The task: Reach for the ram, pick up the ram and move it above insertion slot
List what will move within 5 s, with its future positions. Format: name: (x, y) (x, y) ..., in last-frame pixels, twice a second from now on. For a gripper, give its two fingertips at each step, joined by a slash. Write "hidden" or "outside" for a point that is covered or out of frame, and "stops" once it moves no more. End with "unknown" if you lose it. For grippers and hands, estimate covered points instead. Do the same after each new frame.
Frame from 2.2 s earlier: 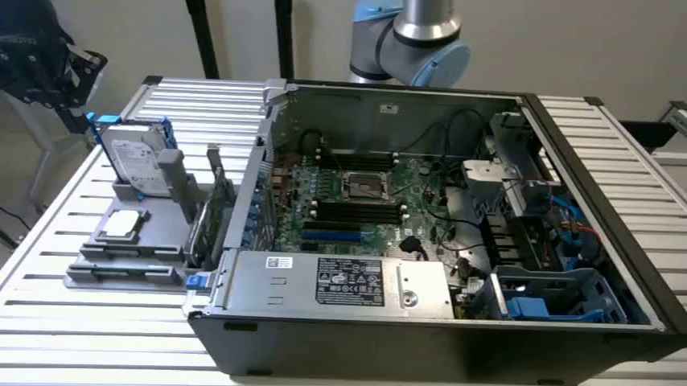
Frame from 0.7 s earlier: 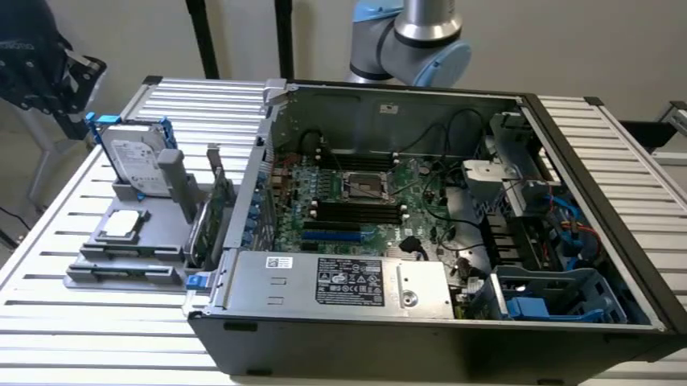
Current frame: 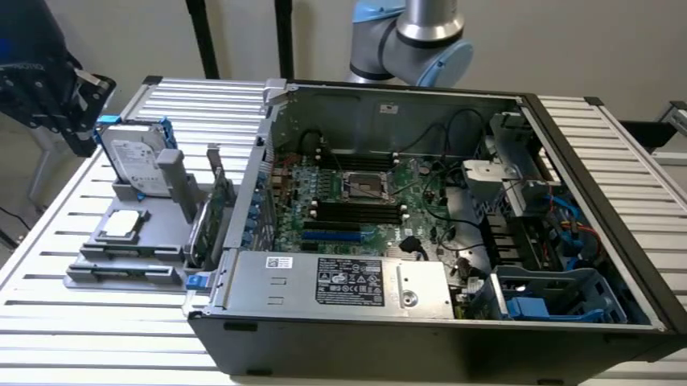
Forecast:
gripper: (88, 150)/(87, 150) (98, 162)/(97, 162) (103, 175)/(103, 175) (103, 187)/(102, 187) (100, 190)/(100, 190) stops

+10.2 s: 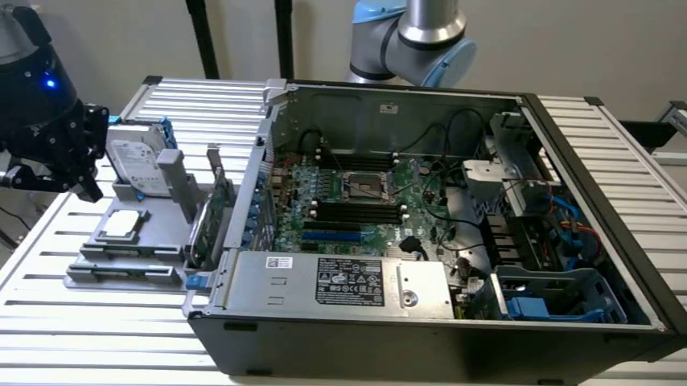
gripper: (93, 198)/(93, 198) (92, 198)/(92, 199) (96, 195)/(88, 203) (101, 193)/(86, 210) (103, 198)/(89, 215) (105, 204)/(91, 221) (106, 211)/(93, 228) (108, 218)/(95, 235) (110, 225)/(97, 242) (111, 231)/(99, 248) (112, 236)/(100, 254)

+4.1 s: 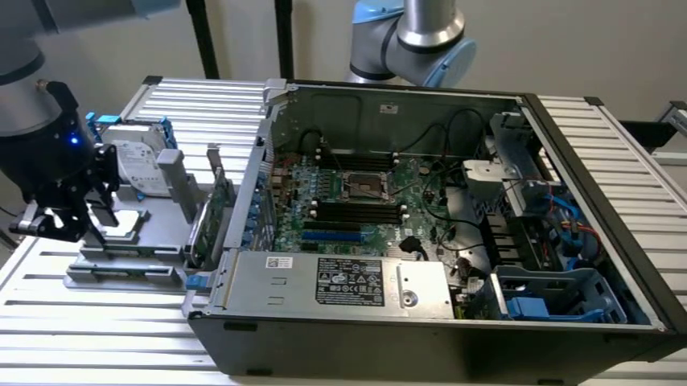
gripper: (110, 226)/(97, 243) (112, 232)/(100, 250) (112, 237)/(100, 255) (112, 240)/(101, 258) (114, 244)/(104, 262) (117, 248)/(107, 266) (119, 252)/(110, 269) (122, 256)/(113, 273) (124, 259)/(115, 277) stops

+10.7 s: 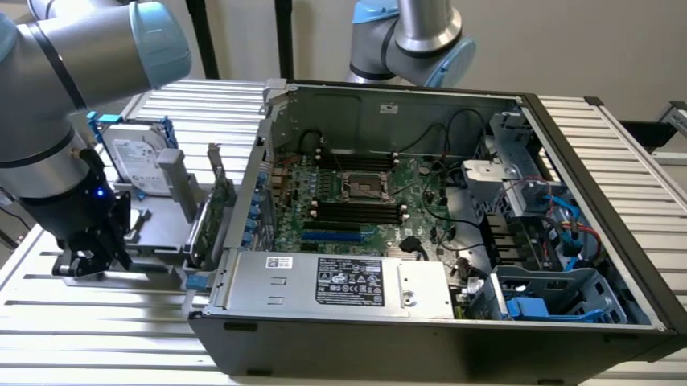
green RAM stick: (121, 267) (118, 262) (114, 254) (110, 246) (116, 235) (124, 222) (131, 209) (139, 196) (147, 182) (159, 171) (178, 168)
gripper: (122, 267)/(121, 269) (120, 263)/(119, 265) (115, 255)/(114, 257) (111, 245)/(110, 247) (117, 234)/(116, 236) (125, 222)/(124, 224) (133, 209)/(132, 211) (142, 195)/(140, 197) (150, 181)/(149, 183) (165, 168)/(164, 170) (188, 166)/(187, 168)

